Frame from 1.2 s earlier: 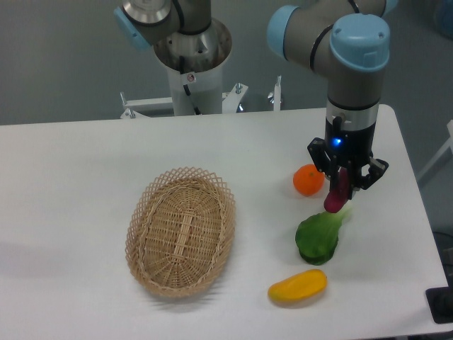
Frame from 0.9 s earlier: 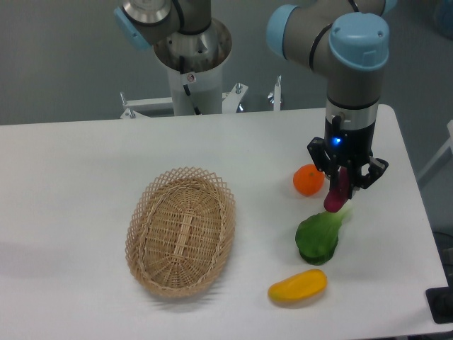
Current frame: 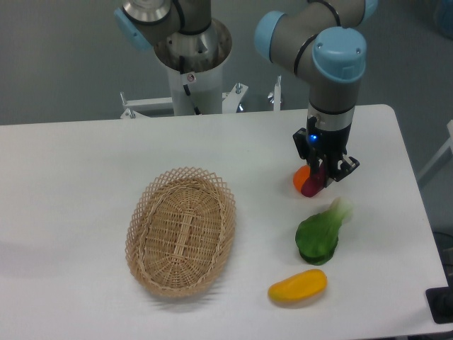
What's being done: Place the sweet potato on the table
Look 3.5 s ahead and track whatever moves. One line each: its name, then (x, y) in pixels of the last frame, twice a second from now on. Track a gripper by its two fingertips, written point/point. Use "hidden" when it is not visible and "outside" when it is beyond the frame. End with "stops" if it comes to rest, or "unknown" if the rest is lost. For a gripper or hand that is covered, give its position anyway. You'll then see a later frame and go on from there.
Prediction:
purple sweet potato: (316, 178) (337, 171) (357, 166) (354, 168) (347, 168) (340, 169) stops
gripper: (324, 184)/(314, 177) (347, 174)/(338, 166) (374, 172)/(366, 164) (359, 173)/(351, 165) (349, 173)/(340, 166) (350, 175)/(337, 164) (368, 178)/(339, 157) (388, 165)/(355, 146)

